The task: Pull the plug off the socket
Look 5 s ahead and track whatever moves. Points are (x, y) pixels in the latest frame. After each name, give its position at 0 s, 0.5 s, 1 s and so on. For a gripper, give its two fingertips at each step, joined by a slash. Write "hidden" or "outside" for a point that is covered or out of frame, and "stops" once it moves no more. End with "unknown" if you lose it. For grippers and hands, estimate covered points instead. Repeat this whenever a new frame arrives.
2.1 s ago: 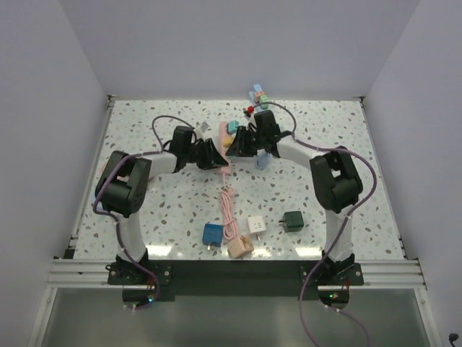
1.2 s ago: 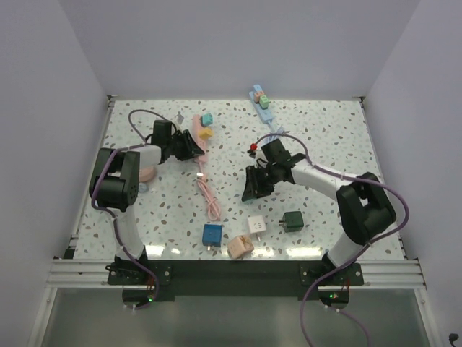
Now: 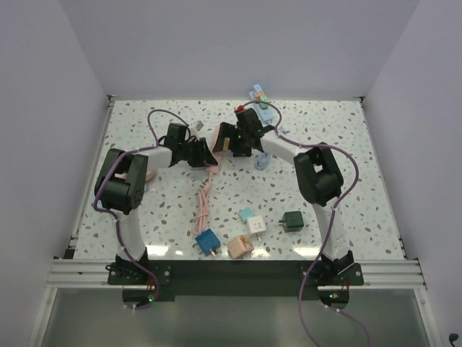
pink power strip: (216, 150) (218, 153) (218, 154) (217, 155) (213, 155) (211, 154) (210, 155) (209, 157) (212, 159) (217, 162) (219, 168)
yellow plug: (225, 144) (226, 149) (226, 151) (231, 152) (245, 151) (238, 203) (226, 206) (222, 205) stops
teal plug: hidden hidden hidden hidden (224, 137) (224, 137) (223, 139) (222, 143) (224, 143) (231, 148) (246, 166)
robot's left gripper: (213, 164)/(217, 163) (214, 166)/(219, 165) (216, 161)/(223, 159) (217, 161)/(222, 160) (211, 159)/(215, 158) (209, 158)/(214, 157) (208, 158)/(213, 157) (209, 163)/(214, 162) (210, 162)/(217, 161) (216, 154)/(221, 153) (214, 159)/(219, 158)
robot's right gripper: (214, 150)/(233, 154) (218, 145)/(226, 149) (216, 149)/(224, 153) (221, 150)/(229, 154) (239, 148)/(247, 152) (231, 207)/(239, 207) (222, 165)/(239, 169) (216, 138)/(228, 146) (219, 140)/(223, 143) (223, 140)/(226, 143) (244, 160)/(248, 163)

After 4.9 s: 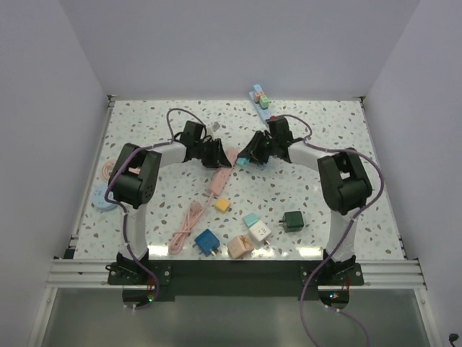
pink power strip: (224, 171) (204, 160) (153, 155) (132, 160) (160, 153) (163, 153) (162, 152) (155, 150) (123, 139) (124, 146) (124, 147)
blue power strip: (261, 107) (261, 107) (261, 107) (261, 107) (261, 107) (261, 107) (261, 107) (261, 107) (261, 107) (260, 107) (252, 119)
teal plug: (243, 160) (256, 182) (254, 208) stops
dusty pink plug: (259, 95) (259, 95) (259, 95) (259, 95) (259, 95) (259, 95) (259, 95) (259, 95) (259, 95) (259, 95) (252, 107)
light blue plug: (258, 89) (258, 89) (258, 89) (258, 89) (258, 89) (258, 89) (258, 89) (258, 89) (258, 89) (258, 89) (254, 100)
round pink socket: (142, 171) (142, 171) (137, 171) (117, 173) stops
round blue socket: (106, 198) (106, 198) hidden hidden hidden hidden hidden hidden (100, 205) (100, 205) hidden
robot's left gripper: (224, 166)/(229, 165) (203, 154)/(209, 152) (148, 153)/(153, 149) (126, 159)/(136, 150) (158, 158)/(175, 147) (159, 155)/(165, 152) (153, 159)/(169, 151) (159, 157)/(164, 154) (119, 144)/(124, 141) (113, 152)/(132, 142) (140, 139)/(162, 130)
robot's right gripper: (239, 156)/(243, 159) (252, 174)/(256, 176) (248, 205)/(253, 206) (238, 206)/(255, 207) (251, 131)/(273, 135) (257, 141)/(277, 145) (259, 146)/(279, 151) (257, 146)/(277, 151) (257, 146)/(276, 151) (258, 148)/(272, 151) (254, 159)/(258, 160)

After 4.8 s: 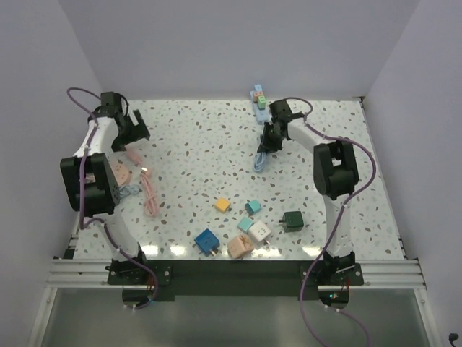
blue power strip: (259, 107) (238, 142) hidden (236, 141) (236, 142) (236, 142) (236, 144) (225, 161) (220, 170) (220, 169) (223, 168)
teal plug: (253, 207) (253, 207) (253, 207) (253, 207) (253, 207) (253, 207) (253, 207) (248, 212) (245, 215) stops
light green plug: (262, 102) hidden hidden (238, 136) (239, 136) hidden hidden hidden (227, 160) (225, 163) hidden
dusty pink plug: (258, 95) (240, 129) hidden (232, 130) (232, 130) (232, 131) (233, 132) (223, 151) (220, 158) stops
light blue plug: (258, 89) (245, 123) hidden (230, 122) (230, 122) (230, 122) (231, 124) (221, 143) (217, 151) (217, 149) (221, 148)
robot's left gripper: (127, 149)/(148, 139) (158, 154)/(177, 145) (162, 156)/(181, 147) (164, 155)/(183, 147) (166, 157)/(185, 149) (171, 162)/(189, 154) (173, 166)/(191, 158) (185, 164)/(202, 156) (192, 163)/(206, 153) (202, 163)/(215, 153) (210, 161)/(215, 155)
robot's right gripper: (260, 152)/(262, 153) (229, 190)/(232, 191) (222, 197)/(225, 196) (262, 186)/(266, 185) (252, 178)/(272, 174) (237, 155)/(256, 149) (237, 152)/(245, 150) (231, 175)/(240, 171) (224, 181)/(231, 180) stops

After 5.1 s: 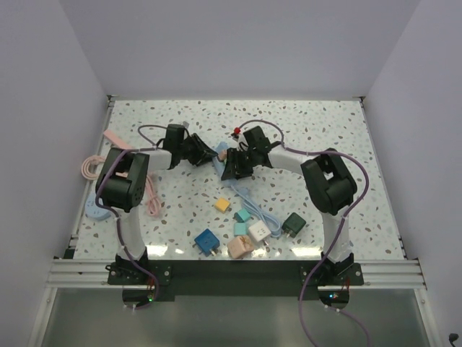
blue power strip: (224, 167) (226, 166) (226, 166) (227, 166) (228, 163) (229, 161) (230, 159) (231, 156) (233, 157) (233, 158) (222, 150)
light green plug: hidden (233, 164) (233, 164) (233, 164) (234, 162) (235, 160) (236, 158) (239, 156) (242, 157) (250, 159) (255, 167)
dusty pink plug: (224, 155) hidden hidden (228, 154) (230, 151) (231, 149) (232, 147) (235, 146) (239, 147) (240, 148) (229, 140)
light blue plug: (222, 147) (225, 146) (227, 146) (228, 145) (230, 143) (232, 141) (234, 139) (237, 138) (241, 139) (242, 140) (230, 132)
robot's left gripper: (213, 159)/(217, 155) (215, 157)/(219, 153) (217, 156)/(221, 153) (218, 155)/(222, 151) (218, 154)/(222, 151) (211, 156)/(225, 147) (218, 166)/(230, 160) (230, 166)/(235, 163) (230, 165)/(235, 163) (230, 166)/(235, 164) (217, 157)/(222, 154)
robot's right gripper: (222, 179)/(230, 179) (219, 174)/(236, 174) (225, 156)/(237, 154) (231, 162)/(236, 162) (229, 163)/(235, 163) (229, 162)/(233, 163) (232, 156)/(237, 158) (233, 155)/(237, 157) (235, 154)/(240, 156) (247, 152)/(252, 154) (255, 163)/(260, 165)

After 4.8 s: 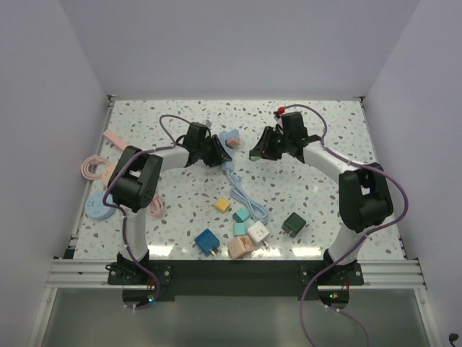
blue power strip: (225, 153) (214, 146) (210, 142) (222, 147) (226, 149) (226, 149) (228, 148) (238, 156) (225, 147) (222, 146) (220, 146)
teal plug: (241, 215) (241, 216) (240, 218) (244, 225) (245, 227) stops
light green plug: (255, 156) (254, 190) (254, 217) (260, 218) (261, 218) (261, 218) (262, 218) (272, 220) stops
dusty pink plug: (233, 142) (222, 135) (218, 132) (234, 138) (238, 141) (238, 142) (240, 141) (248, 151) (254, 147) (261, 186) (261, 206)
light blue plug: (234, 134) (223, 128) (218, 125) (232, 132) hidden hidden hidden hidden (234, 131) (232, 131) (230, 132)
white cube adapter: (258, 232) (258, 232) (258, 232) (261, 234) (261, 234) (261, 234) (261, 234) (263, 238) stops
robot's left gripper: (225, 161)/(230, 158) (204, 148)/(209, 145) (209, 151)/(214, 148) (223, 158)/(227, 156) (224, 158)/(229, 157) (224, 157)/(231, 155) (228, 152)/(233, 150) (234, 160)/(239, 159) (222, 151)/(227, 149) stops
robot's right gripper: (251, 154)/(256, 156) (260, 184)/(266, 185) (249, 189)/(270, 189) (228, 151)/(246, 157) (225, 139)/(240, 146) (227, 142)/(235, 146) (229, 140)/(237, 144) (240, 149)/(247, 154) (246, 142)/(253, 146) (254, 198)/(264, 199) (243, 184)/(264, 186)

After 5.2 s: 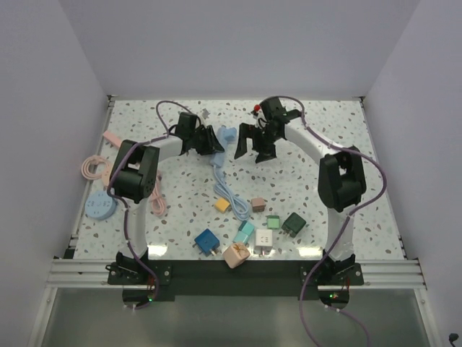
pink power strip: (123, 147) (123, 147) (123, 147) (123, 147) (123, 147) (123, 147) (123, 147) (123, 147) (123, 148) (115, 154) (111, 156)
blue power strip: (219, 147) (223, 151) (223, 152) (227, 149) (227, 149) (226, 149) (221, 147) (214, 146) (150, 142) (135, 143) (144, 141)
teal plug: (246, 228) (251, 232) (253, 233) (253, 233) (256, 235) (260, 239) stops
light blue plug: (230, 134) (233, 139) (234, 140) (238, 138) (244, 138) (258, 153) (268, 194) (269, 205) stops
white cube adapter: (263, 239) (265, 241) (267, 241) (268, 241) (270, 243) (274, 246) stops
robot's left gripper: (219, 152)/(224, 151) (222, 156)/(227, 155) (223, 157)/(228, 156) (228, 151)/(232, 149) (229, 155)/(234, 154) (224, 151)/(229, 149) (222, 149)/(227, 147) (218, 148)/(223, 146) (149, 139)/(153, 135) (130, 148)/(147, 136) (169, 130)/(187, 124)
robot's right gripper: (236, 158)/(256, 162) (226, 139)/(240, 147) (228, 138)/(233, 141) (232, 137)/(236, 140) (237, 142)/(242, 145) (252, 140)/(257, 143) (265, 201)/(270, 203) (259, 204)/(280, 208) (256, 188)/(276, 192) (252, 177)/(272, 181) (252, 167)/(272, 170)

